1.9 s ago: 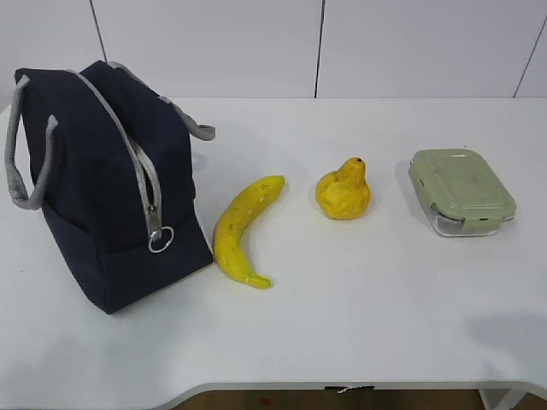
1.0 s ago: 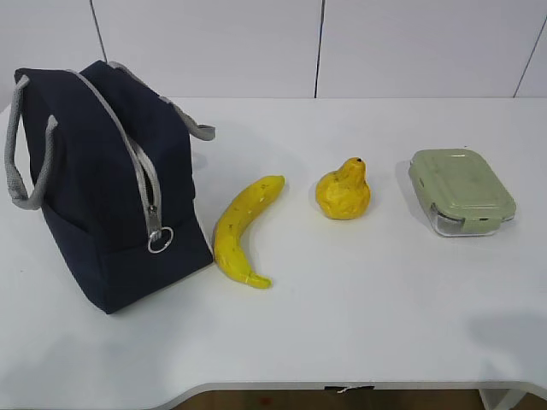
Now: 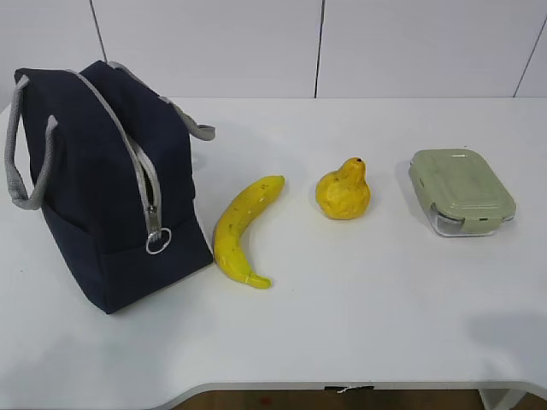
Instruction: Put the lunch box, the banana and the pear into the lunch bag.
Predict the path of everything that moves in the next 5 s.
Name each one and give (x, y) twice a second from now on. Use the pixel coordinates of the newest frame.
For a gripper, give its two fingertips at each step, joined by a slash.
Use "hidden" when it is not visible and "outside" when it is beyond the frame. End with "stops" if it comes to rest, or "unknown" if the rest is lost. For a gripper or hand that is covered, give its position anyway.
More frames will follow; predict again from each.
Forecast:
robot's right gripper: outside outside outside outside (492, 195)/(535, 199) (515, 154)/(541, 172) (514, 140)/(529, 163) (501, 148)/(514, 171) (494, 164)/(505, 187) (490, 170)/(500, 194) (490, 170)/(500, 194)

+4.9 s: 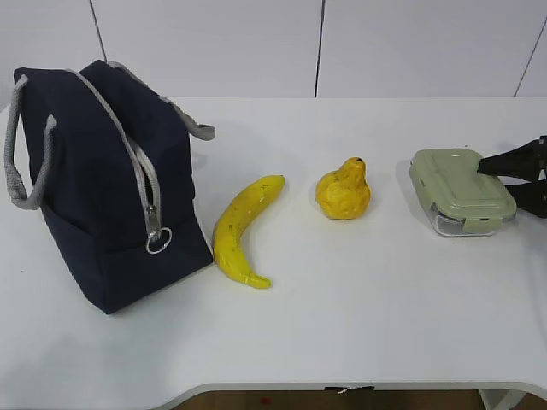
navy lunch bag: (115, 186) (115, 186) (115, 186) (115, 186) (115, 186) (115, 186) (115, 186) (115, 186) (115, 186) (117, 186) (134, 183)
green-lidded lunch box: (462, 191) (462, 191) (462, 191) (452, 192) (451, 187) (452, 137) (452, 86) (359, 34) (288, 15) (204, 41) (169, 48)
robot's left gripper: outside outside outside outside outside outside outside outside (20, 131)/(58, 101) (66, 143)/(101, 114) (106, 119)/(108, 116)
robot's right gripper: (490, 170)/(500, 194) (490, 170)/(500, 194) (490, 170)/(500, 194) (470, 171)/(481, 194) (472, 174)/(479, 190) (483, 142)/(491, 158) (475, 64)/(481, 84) outside/(390, 13) outside outside/(239, 6) outside/(208, 6)

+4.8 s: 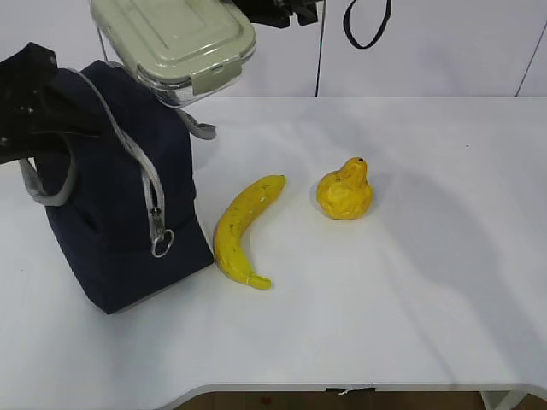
navy lunch bag: (120, 186) (154, 180) (151, 187) (148, 193) (146, 199) (142, 201) (138, 203) stops
green-lidded lunch box: (173, 43) (165, 59) (164, 117) (163, 175) (160, 197) (152, 204) (147, 205) stops
yellow banana: (239, 231) (254, 232) (254, 232) (254, 232) (254, 232) (251, 232) stops
robot's left gripper: (85, 138)/(103, 120) (114, 114)/(116, 112) (115, 114)/(117, 112) (124, 130)/(126, 128) (123, 138)/(125, 136) (119, 146)/(121, 145) (114, 150)/(116, 149) stops
robot's right gripper: outside/(217, 4) (189, 5)/(211, 21) (171, 99)/(194, 99) (150, 164)/(170, 154) (144, 176)/(165, 167) (130, 173)/(155, 162) (178, 111)/(204, 98) (246, 101)/(276, 88) (292, 213)/(322, 207) (259, 226)/(285, 218) (248, 238)/(270, 227)

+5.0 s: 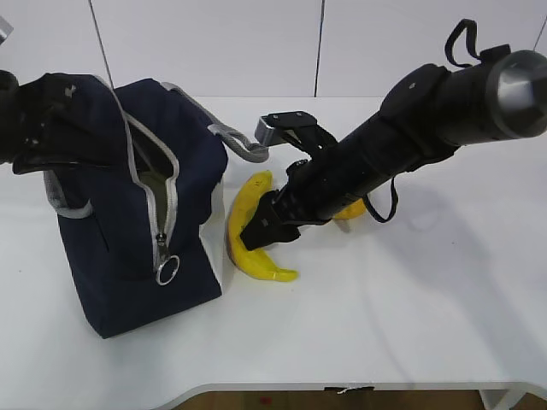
yellow banana: (249, 232) (249, 232) (248, 233) (263, 218) (278, 202) (292, 114) (206, 65) (132, 93) (150, 159) (150, 175) hidden
robot's left gripper: (113, 152)/(114, 151) (113, 152)/(114, 151) (113, 152)/(114, 151) (113, 152)/(114, 150) (113, 151)/(114, 150) (112, 150)/(114, 149) (106, 137)/(108, 136) stops
robot's right gripper: (248, 238)/(270, 227) (238, 249)/(259, 238) (237, 254)/(258, 242) (240, 257)/(251, 250) (283, 228)/(293, 218) (301, 144)/(311, 136) (217, 63)/(229, 58) (150, 118)/(163, 107) (143, 184)/(155, 172) (136, 195)/(149, 182) (117, 189)/(130, 176)

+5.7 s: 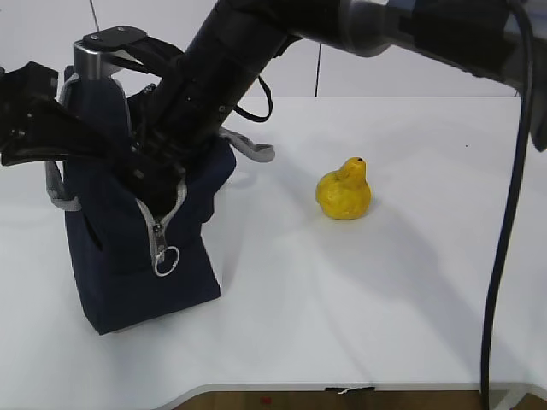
yellow pear: (344, 190) (344, 190) (344, 190) (344, 190) (344, 190) (343, 191) (342, 192) (335, 190) (291, 58) (233, 106) (175, 154)
robot's right gripper: (120, 197)/(142, 172) (156, 150)/(173, 117) (274, 91)/(302, 64) (359, 132)/(387, 129) (354, 172)/(381, 165) (342, 171)/(369, 166) (341, 175)/(361, 172) (343, 171)/(354, 170) (309, 33)/(319, 36) (209, 13)/(222, 14) (160, 103)/(172, 99)

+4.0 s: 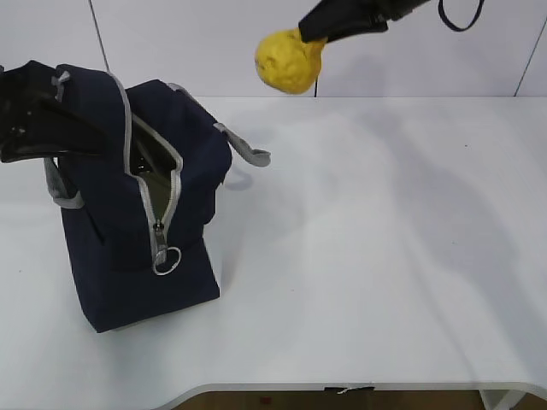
navy lunch bag: (138, 199) (138, 199) (138, 199) (138, 199) (138, 199) (140, 197) (148, 190) stops
yellow pear: (291, 58) (233, 106) (175, 154) (153, 183) (155, 190) (156, 189) (163, 188) stops
robot's left gripper: (104, 139)/(106, 137) (104, 138)/(106, 137) (104, 138)/(106, 137) (104, 138)/(106, 137) (104, 138)/(106, 137) (106, 137)/(107, 136) (117, 131)/(118, 130) (118, 132)/(119, 131) (118, 132)/(120, 131) (118, 132)/(120, 131) (117, 136)/(118, 135)
robot's right gripper: (309, 33)/(319, 36) (209, 13)/(222, 14) (160, 103)/(172, 99) (152, 148)/(167, 140) (141, 121)/(158, 112) (181, 103)/(198, 92) (213, 97)/(235, 90) (209, 92)/(235, 89) (205, 102)/(235, 99) (204, 113)/(222, 112) (206, 114)/(207, 114)

